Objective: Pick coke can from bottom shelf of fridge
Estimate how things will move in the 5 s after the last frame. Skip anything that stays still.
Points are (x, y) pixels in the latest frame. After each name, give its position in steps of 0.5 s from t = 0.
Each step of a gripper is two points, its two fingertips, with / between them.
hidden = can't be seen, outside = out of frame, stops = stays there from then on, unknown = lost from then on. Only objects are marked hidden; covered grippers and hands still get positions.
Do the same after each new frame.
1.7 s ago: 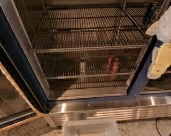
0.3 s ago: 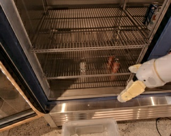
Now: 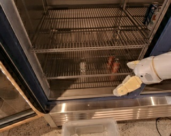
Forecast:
robot gripper: (114, 93)/(127, 64) (112, 93)/(126, 66) (103, 92)/(119, 71) (95, 91)/(112, 76) (93, 91)/(110, 76) (93, 93)/(110, 80) (93, 96)/(110, 84) (91, 92)/(109, 82) (90, 89)/(108, 80) (88, 86)/(107, 79) (89, 84)/(109, 78)

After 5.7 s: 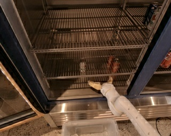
red coke can: (115, 66) (115, 66) (115, 66) (115, 66) (115, 66) (115, 66) (115, 66) (115, 66) (115, 66) (115, 67) (115, 70)
robot gripper: (89, 82)/(110, 76) (92, 75)/(115, 73) (94, 72)/(117, 70) (96, 71)/(119, 70) (98, 70)/(120, 69) (100, 68)/(122, 68) (101, 66)/(124, 67) (103, 65)/(123, 65) (106, 64)/(121, 64) (108, 64)/(120, 64) (109, 67)/(120, 66)

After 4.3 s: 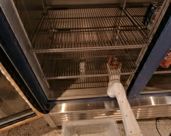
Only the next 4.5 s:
red coke can: (115, 66) (115, 69) (115, 71) (115, 74) (115, 74) (115, 74) (116, 76) (116, 77) (117, 82) (119, 87)
robot gripper: (108, 64)/(120, 63) (109, 66)/(120, 66) (109, 68)/(121, 68) (110, 70)/(121, 70) (109, 70)/(120, 70) (110, 70)/(121, 71) (111, 73)/(123, 73) (110, 76)/(123, 76) (111, 80)/(124, 80) (112, 84)/(125, 85)

